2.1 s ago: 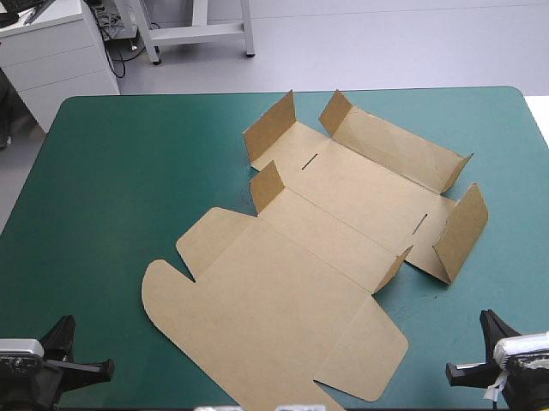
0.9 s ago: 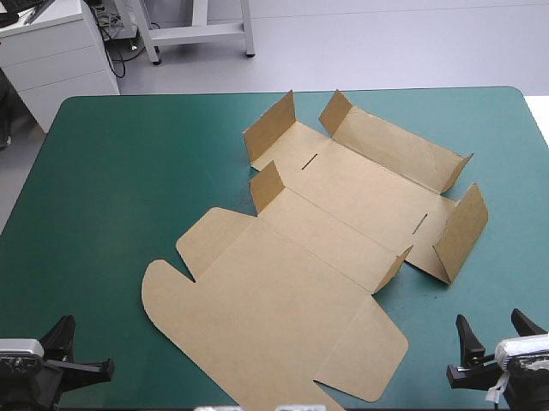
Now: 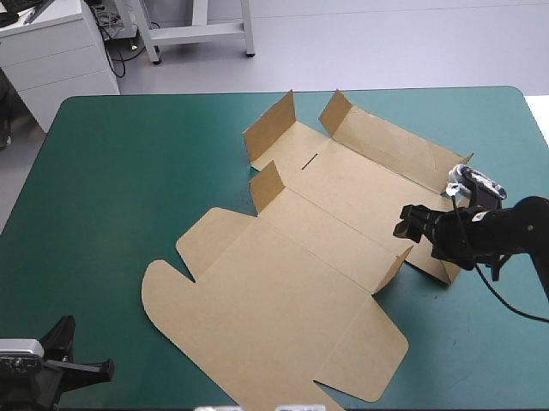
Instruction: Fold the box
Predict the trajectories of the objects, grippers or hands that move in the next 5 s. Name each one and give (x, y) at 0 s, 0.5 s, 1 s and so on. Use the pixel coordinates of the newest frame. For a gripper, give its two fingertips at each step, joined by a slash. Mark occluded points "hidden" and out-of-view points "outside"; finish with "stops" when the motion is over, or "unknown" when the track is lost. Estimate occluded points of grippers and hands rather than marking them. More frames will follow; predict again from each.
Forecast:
brown cardboard box: (311, 259) (311, 259) (311, 259) (313, 262) (309, 261) (317, 256) (302, 276) (293, 265) stops
left gripper: (66, 316)/(72, 316) (66, 316)/(72, 316) (66, 316)/(72, 316) (66, 316)/(72, 316) (66, 316)/(72, 316) (66, 316)/(72, 316) (66, 316)/(72, 316) (66, 316)/(72, 316) (66, 316)/(72, 316) (61, 314)/(76, 314) (42, 303)/(91, 300)
right gripper: (395, 234)/(420, 244) (376, 248)/(414, 272) (384, 270)/(403, 280) (389, 274)/(394, 276) (384, 229)/(389, 229) (359, 185)/(363, 182) (304, 188)/(304, 184) (288, 187)/(289, 180) (287, 178)/(297, 160) (312, 153)/(335, 137) (379, 163)/(415, 156)

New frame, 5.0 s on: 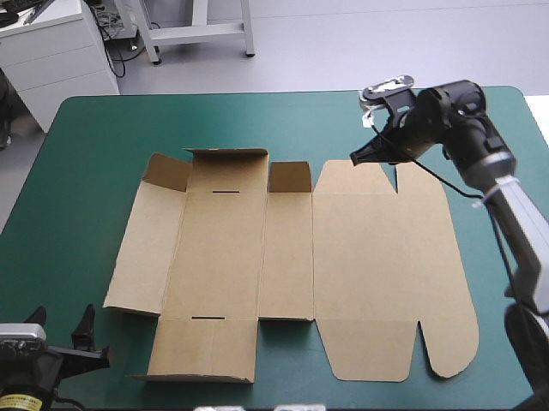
brown cardboard box: (293, 267) (293, 267) (293, 267) (293, 267) (293, 267) (293, 267) (291, 266) (290, 259) (300, 261) (305, 276) (311, 290)
left gripper: (42, 307)/(91, 304) (45, 241)/(91, 239) (58, 226)/(91, 224) (94, 241)/(117, 236) (139, 265)/(152, 257) (145, 274)/(154, 269) (148, 279)/(153, 276) (149, 241)/(154, 239) (178, 193)/(182, 193) (217, 198)/(219, 196) (256, 202)/(256, 198)
right gripper: (377, 160)/(412, 152) (423, 216)/(469, 209) (445, 265)/(492, 256) (454, 278)/(502, 270) (458, 278)/(506, 271) (459, 283)/(507, 275) (459, 289)/(507, 280) (461, 296)/(509, 287) (461, 299)/(509, 291) (460, 301)/(508, 293) (458, 303)/(506, 295)

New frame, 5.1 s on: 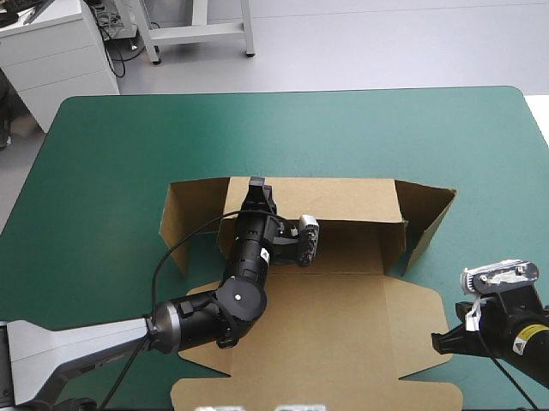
right gripper: (458, 304)/(506, 295) (449, 295)/(489, 288) (435, 242)/(453, 239) (431, 173)/(435, 169) (432, 175)/(434, 170) (436, 194)/(438, 188) (437, 198)/(439, 193) (436, 198)/(438, 193) (434, 203)/(436, 198) (412, 232)/(414, 227) (388, 245)/(388, 238)

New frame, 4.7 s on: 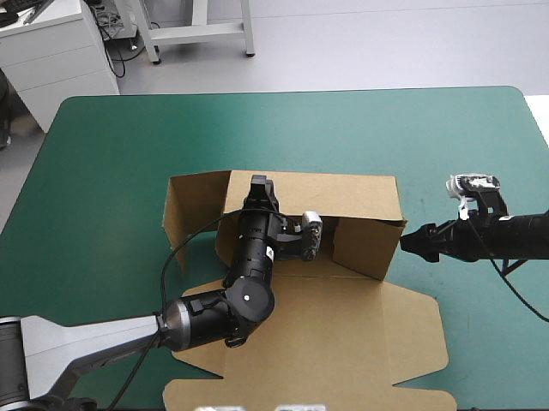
brown cardboard box: (303, 292) (304, 292) (304, 292) (301, 291) (300, 291) (300, 289) (297, 284) (293, 272) stops
left gripper: (265, 199)/(265, 195) (266, 199)/(266, 195) (266, 199)/(266, 195) (264, 199)/(264, 194) (265, 200)/(266, 186) (266, 207)/(267, 174) (261, 218)/(261, 172) (263, 249)/(263, 210) (256, 265)/(254, 225) (186, 244)/(183, 211) (116, 224)/(112, 197)
right gripper: (401, 245)/(401, 239) (378, 245)/(379, 237) (366, 249)/(378, 241) (370, 233)/(397, 229) (376, 225)/(392, 223) (375, 220)/(384, 218) (360, 203)/(366, 199) (349, 180)/(356, 177) stops

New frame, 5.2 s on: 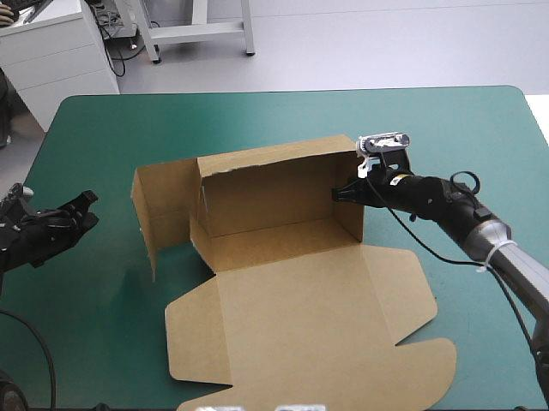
brown cardboard box: (291, 273) (297, 283) (308, 293) (307, 291) (307, 291) (307, 291) (307, 291) (307, 292) (313, 270) (315, 244) (310, 240)
left gripper: (94, 218)/(91, 193) (97, 215)/(92, 190) (107, 214)/(102, 190) (109, 214)/(102, 190) (109, 214)/(102, 190) (108, 214)/(101, 189) (107, 215)/(101, 190) (105, 215)/(100, 191) (105, 217)/(103, 194) (109, 220)/(109, 201) (127, 222)/(125, 208)
right gripper: (351, 182)/(358, 180) (373, 205)/(379, 203) (384, 226)/(390, 224) (363, 205)/(395, 201) (359, 209)/(398, 207) (359, 218)/(400, 217) (368, 225)/(395, 224) (377, 233)/(390, 231) (385, 205)/(392, 203) (400, 170)/(407, 167) (400, 166)/(408, 163)

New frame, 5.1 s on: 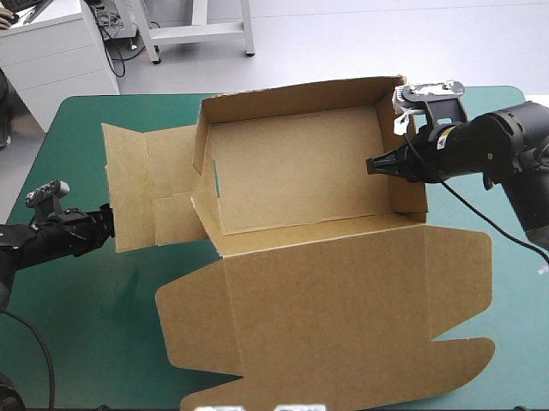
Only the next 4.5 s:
brown cardboard box: (308, 241) (315, 241) (327, 239) (335, 236) (325, 238) (310, 242) (300, 241) (295, 240) (289, 247) (296, 260)
left gripper: (131, 222)/(130, 210) (156, 212)/(154, 204) (188, 195)/(187, 189) (218, 180)/(218, 172) (228, 181)/(228, 173) (234, 181)/(234, 174) (230, 174)/(231, 167) (205, 175)/(218, 170) (183, 183)/(205, 176) (195, 192)/(211, 189)
right gripper: (399, 166)/(407, 164) (399, 167)/(407, 164) (404, 162)/(412, 160) (411, 157)/(419, 155) (404, 159)/(412, 157) (388, 162)/(396, 159) (375, 161)/(382, 159) (370, 161)/(377, 159) (363, 168)/(370, 166) (364, 182)/(372, 180)

